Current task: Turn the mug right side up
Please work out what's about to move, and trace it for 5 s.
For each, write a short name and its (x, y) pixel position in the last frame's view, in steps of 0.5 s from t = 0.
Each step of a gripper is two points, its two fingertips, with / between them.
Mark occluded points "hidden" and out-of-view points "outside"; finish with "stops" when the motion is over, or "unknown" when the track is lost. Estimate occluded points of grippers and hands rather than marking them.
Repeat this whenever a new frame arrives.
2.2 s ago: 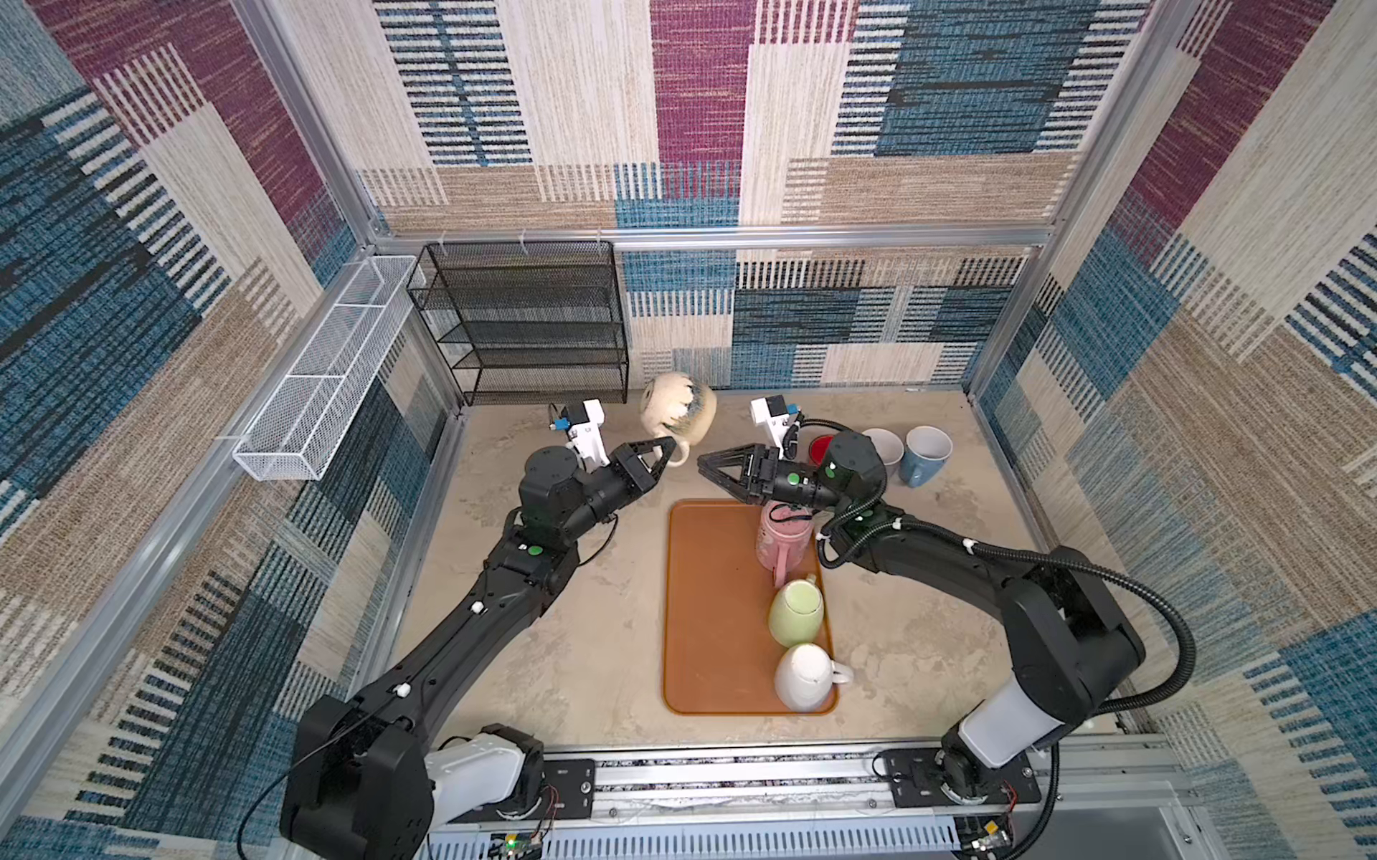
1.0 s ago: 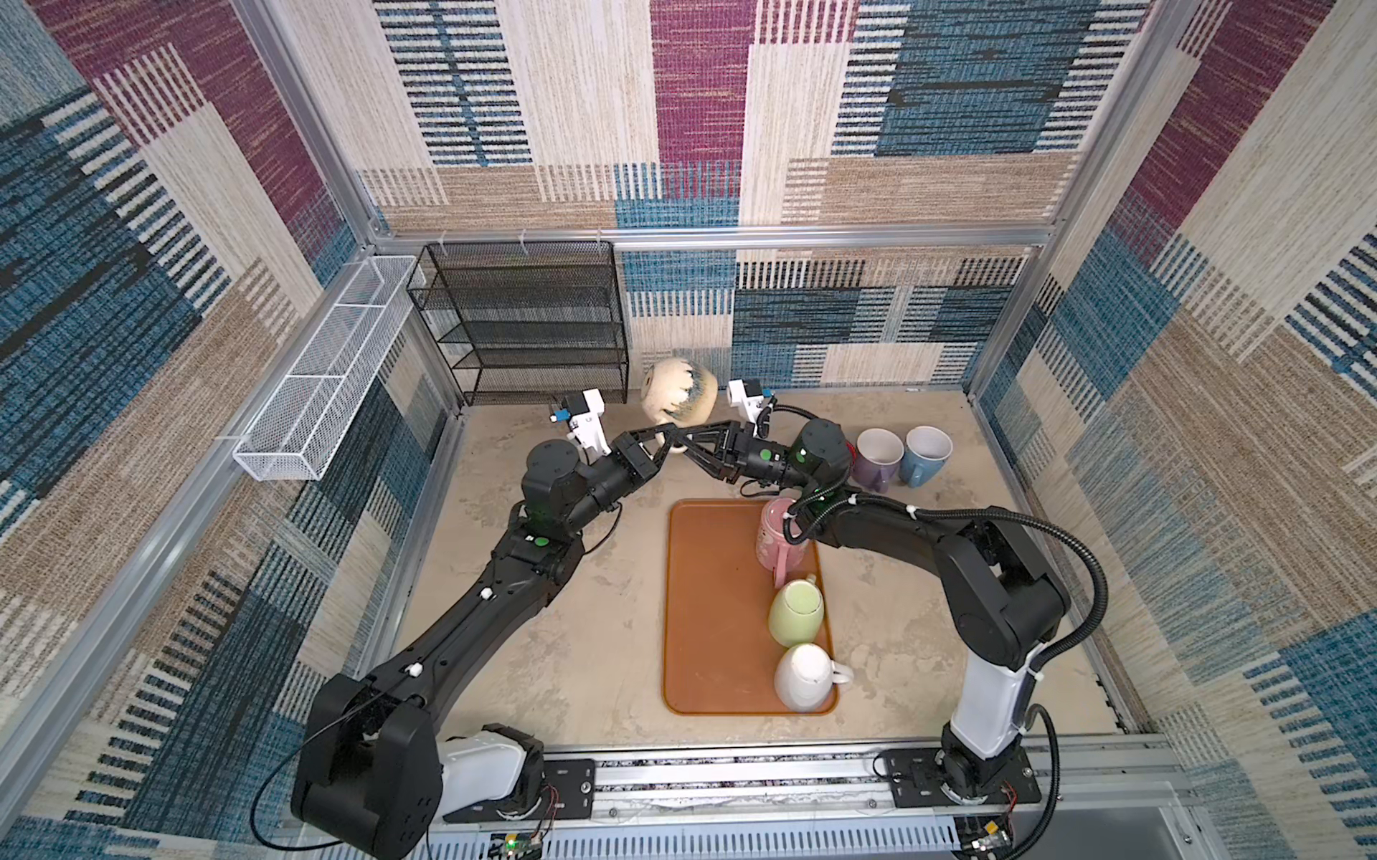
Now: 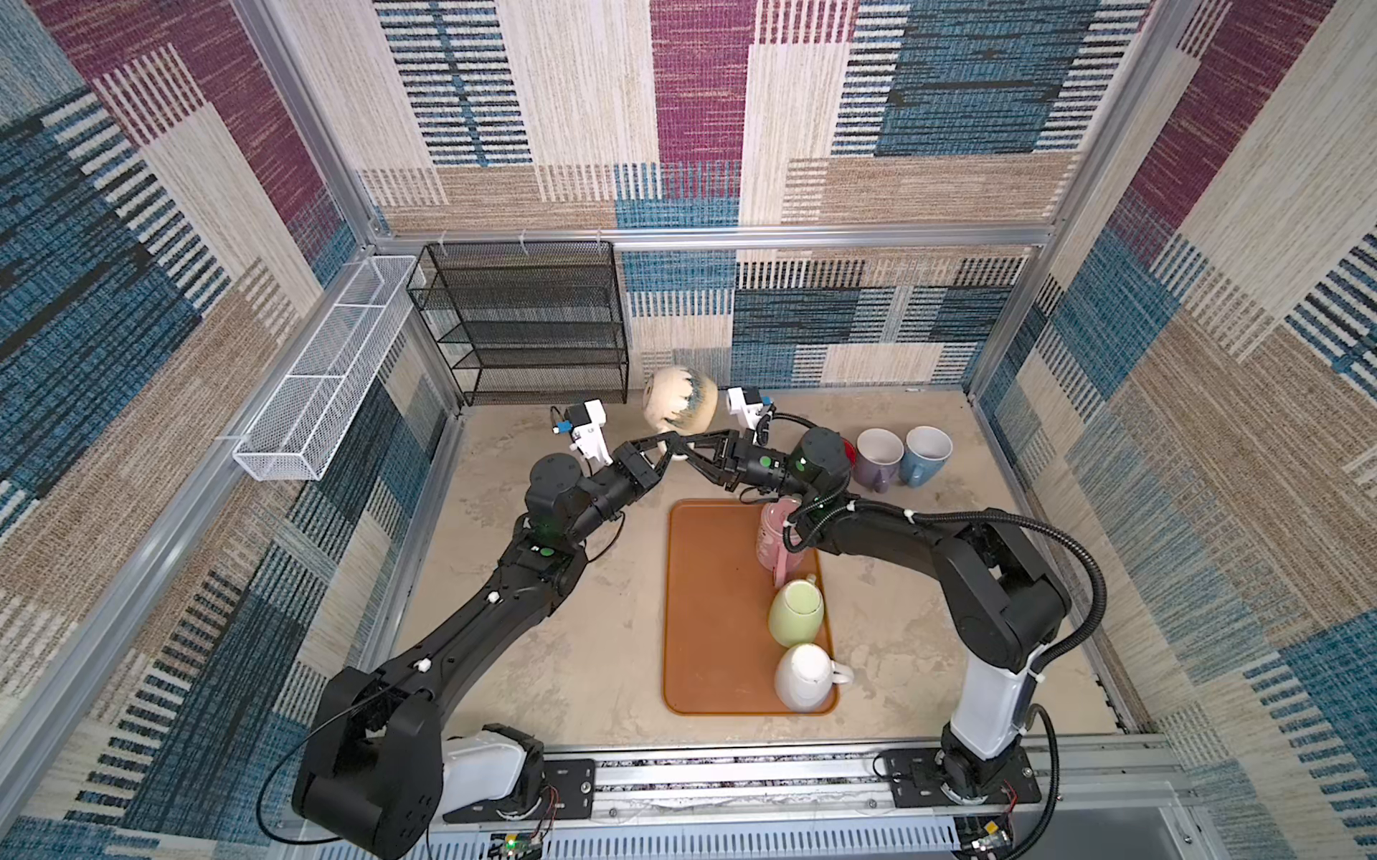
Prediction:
beige patterned mug: (680, 404) (695, 407) (713, 413) (728, 412) (741, 409) (757, 416) (772, 429) (783, 440) (781, 451) stops
robot's left gripper: (672, 439)/(675, 435) (662, 443)/(671, 437) (641, 453)/(663, 445) (618, 475)/(650, 471) (609, 505)/(645, 503) (601, 523)/(640, 524) stops
robot's right gripper: (679, 439)/(678, 443) (686, 443)/(686, 448) (707, 444)/(708, 448) (732, 442)/(735, 445) (747, 440)/(752, 442) (763, 442)/(769, 443) (776, 452)/(784, 452) (790, 467)/(798, 467) (788, 476)/(796, 475) stops

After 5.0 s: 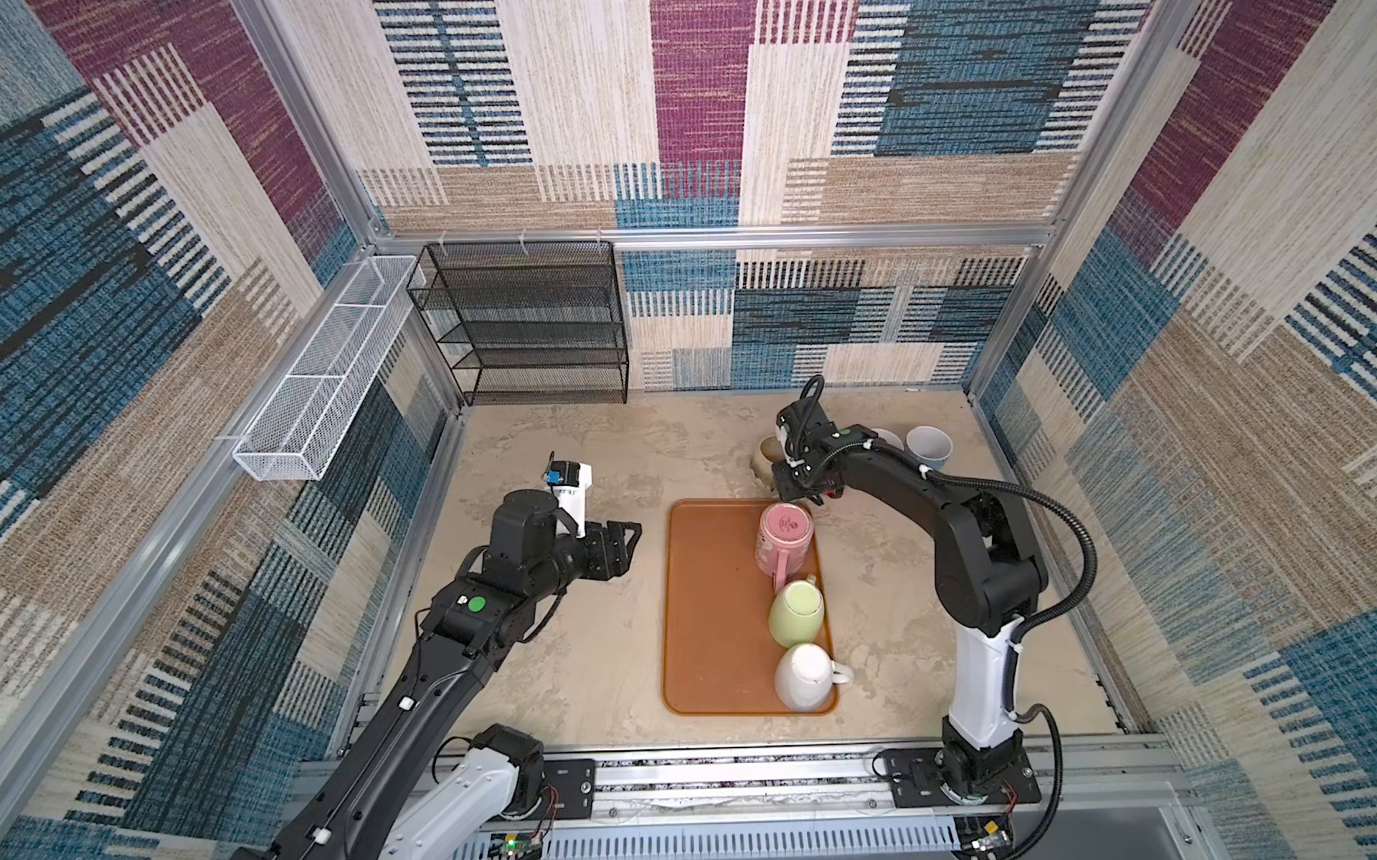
robot's left gripper: (601, 527)/(639, 528) (601, 527)/(639, 528) (617, 515)/(653, 516) (671, 531)/(707, 541) (703, 549)/(735, 560) (686, 548)/(720, 560) (663, 545)/(700, 558) (648, 550)/(686, 564) stops
robot's right gripper: (786, 485)/(796, 483) (781, 482)/(799, 478) (781, 451)/(806, 446) (804, 471)/(833, 468) (818, 521)/(838, 520) (810, 527)/(835, 526) (785, 558)/(813, 558) (772, 556)/(798, 558) (772, 553)/(782, 553) (762, 554)/(771, 552) (760, 555)/(775, 552)

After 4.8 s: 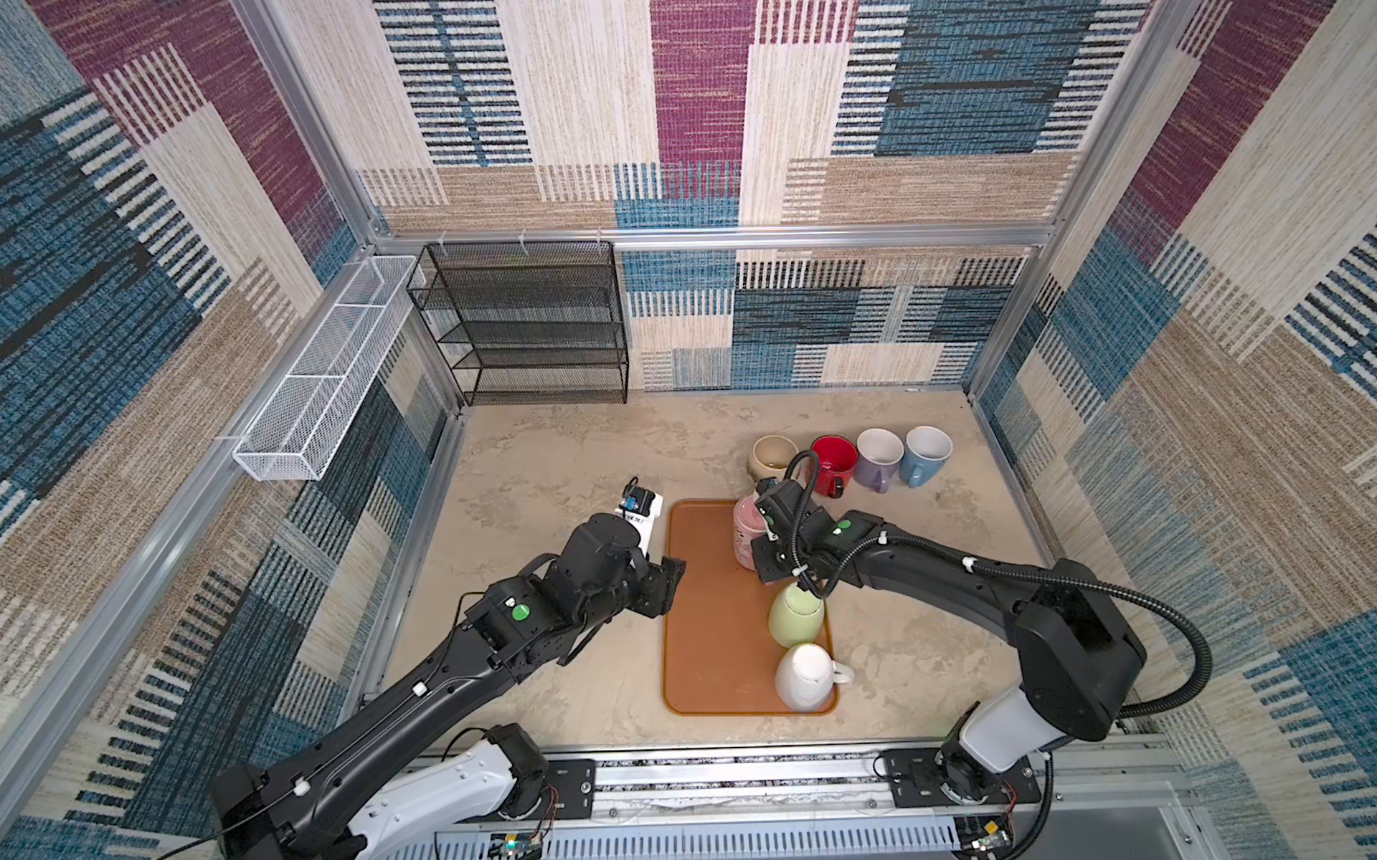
pink patterned mug: (760, 531) (760, 529) (755, 520) (750, 510) (741, 500) (736, 486) (740, 477) stops
robot's left gripper: (645, 553)/(683, 566) (643, 553)/(682, 566) (637, 556)/(675, 568) (626, 563)/(674, 577) (630, 561)/(676, 570) (661, 558)/(695, 563) (688, 542)/(711, 548) (707, 518)/(722, 525) (717, 505)/(727, 510) stops
robot's right gripper: (760, 556)/(770, 553) (760, 556)/(776, 552) (765, 551)/(775, 549) (762, 541)/(771, 539) (752, 524)/(761, 522) (745, 516)/(752, 513) (749, 512)/(754, 509) (742, 502)/(745, 499) (737, 507)/(738, 503) (736, 502)/(737, 499) (735, 513)/(738, 506)

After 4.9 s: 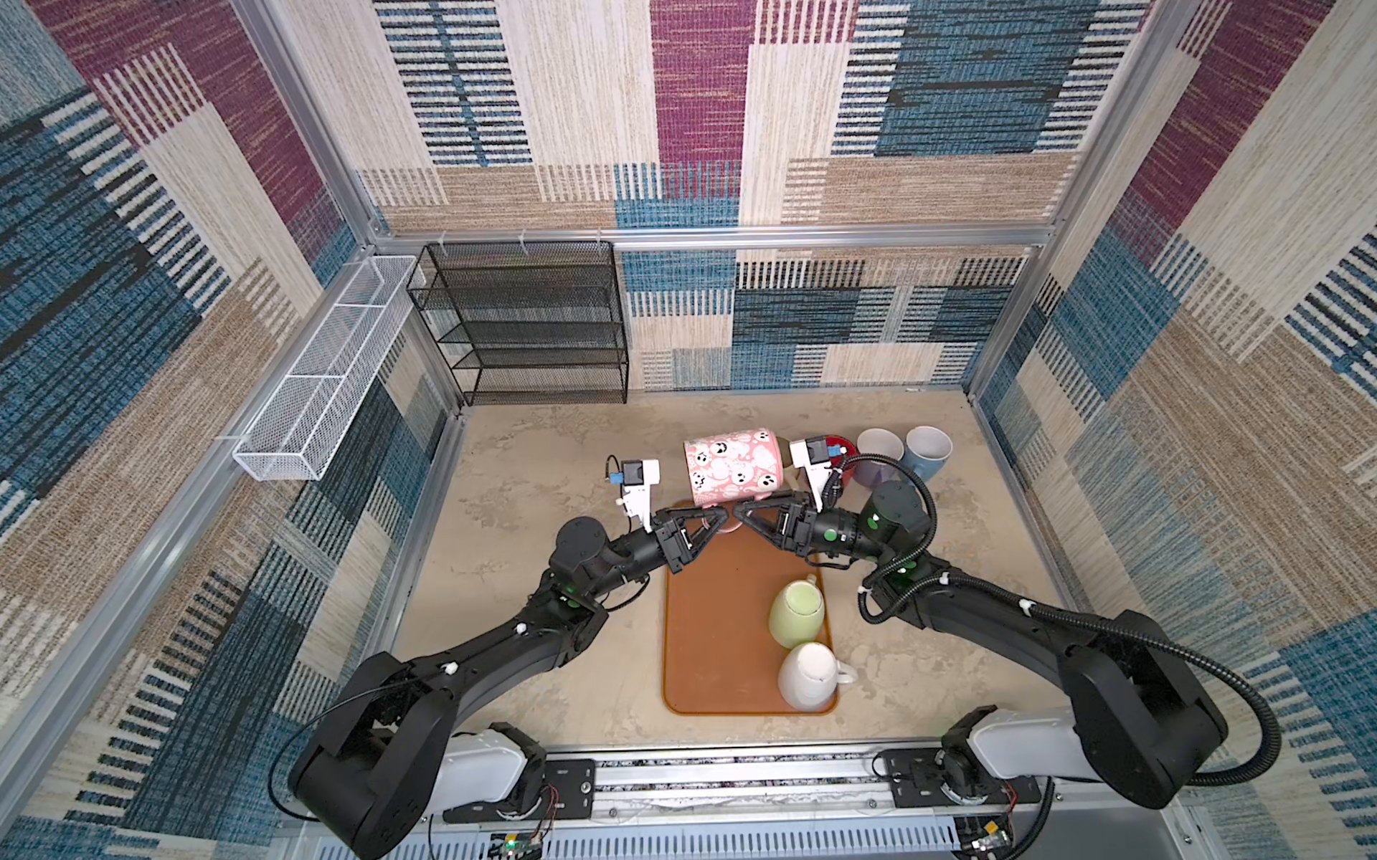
pink patterned mug: (734, 471) (717, 492) (705, 494) (696, 484) (688, 473) (685, 467) (687, 464) (693, 461) (707, 459) (717, 457) (721, 456)
robot's left gripper: (721, 510)/(724, 512) (699, 517)/(704, 518) (682, 523)/(690, 522) (680, 509)/(688, 508) (677, 495)/(686, 494) (678, 484)/(687, 483) (683, 480)/(692, 479) (689, 476)/(698, 476) (705, 475)/(714, 476) (711, 474)/(720, 475) (712, 477)/(729, 478)
robot's right gripper: (735, 509)/(736, 504) (743, 520)/(749, 509) (757, 523)/(770, 511) (764, 526)/(780, 514) (771, 522)/(791, 510) stops

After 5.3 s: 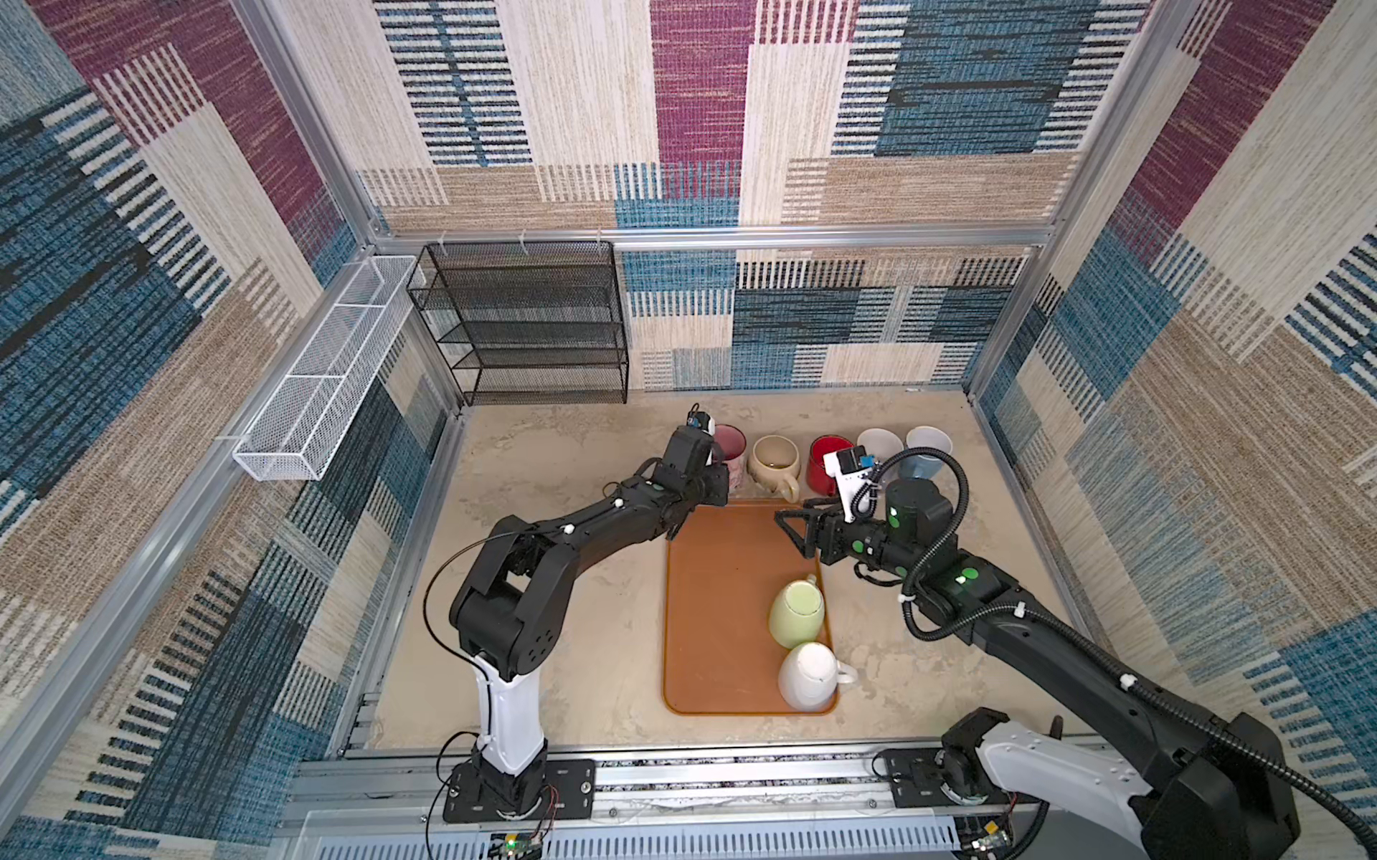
light green mug: (796, 613) (796, 613) (796, 613) (796, 613) (795, 613) (783, 610) (760, 601) (736, 591) stops
robot's left gripper: (708, 473)/(729, 475) (677, 462)/(730, 465) (655, 486)/(709, 491) (613, 531)/(669, 544) (605, 545)/(662, 559) (602, 548)/(659, 562) (598, 546)/(656, 561) (594, 546)/(653, 560) (621, 556)/(646, 565) (657, 607)/(676, 614) (711, 610)/(726, 617)
robot's right gripper: (776, 516)/(804, 505) (781, 545)/(815, 537) (784, 580)/(823, 572) (790, 610)/(832, 603) (789, 619)/(831, 613) (773, 622)/(811, 615) (746, 608)/(781, 603) (725, 588)/(759, 582) (723, 517)/(733, 514) (712, 530)/(714, 528) (732, 551)/(733, 550)

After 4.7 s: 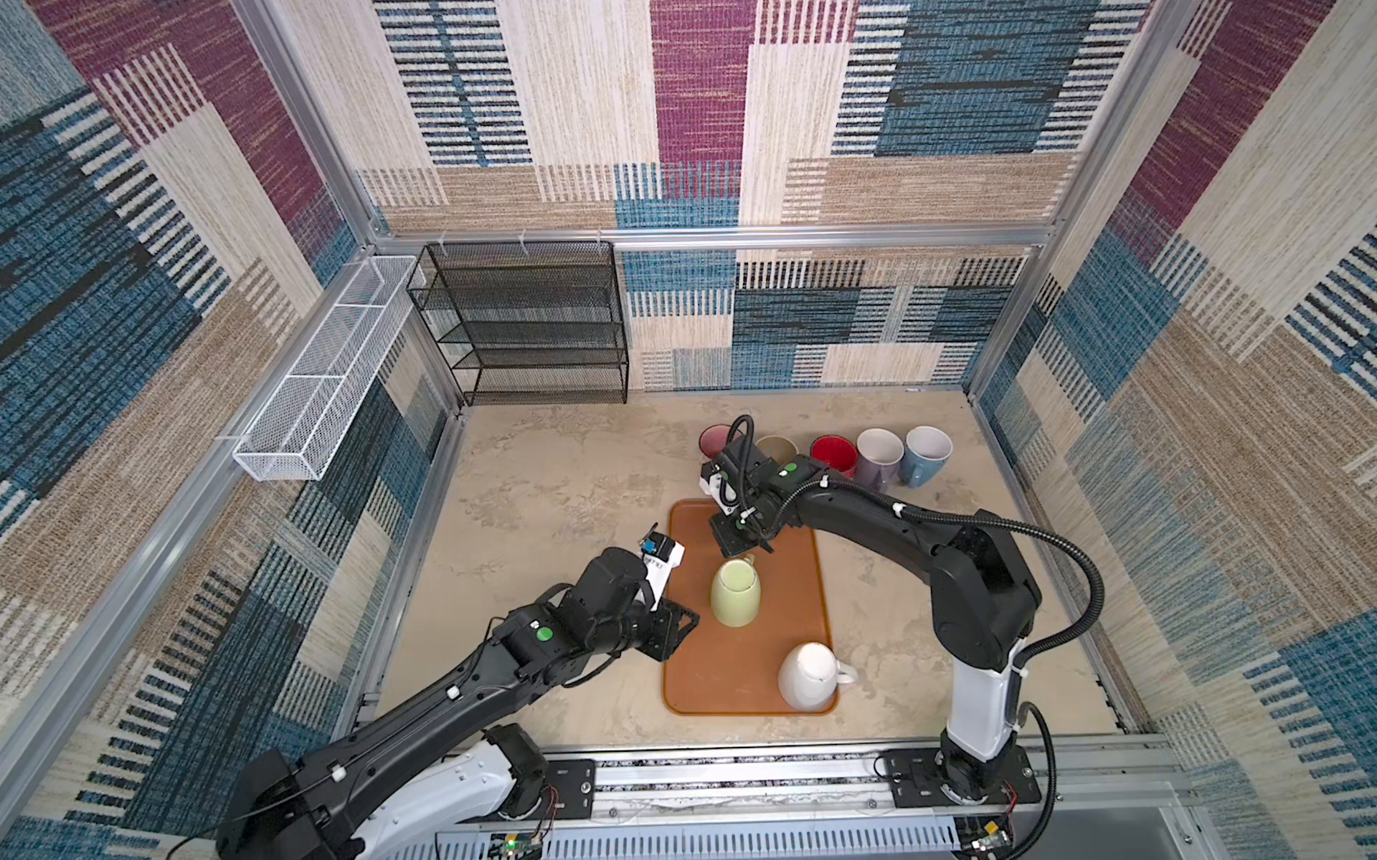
light green mug: (736, 591) (741, 596) (746, 600) (751, 604) (754, 587) (755, 574) (754, 569) (752, 565) (749, 564) stops
robot's left gripper: (681, 612)/(698, 620) (722, 612)/(738, 620) (732, 618)/(750, 627) (731, 614)/(749, 621) (730, 600)/(747, 606) (725, 571)/(741, 575) (717, 562)/(739, 568) (685, 575)/(714, 583) (671, 596)/(701, 603) stops
robot's right gripper: (722, 544)/(724, 543) (739, 556)/(740, 556) (756, 569)/(758, 569) (763, 575)/(765, 574) (771, 574)/(772, 573) (781, 565)/(782, 565) (790, 553)/(800, 550) (780, 576)/(802, 563) (763, 583)/(781, 569) stops

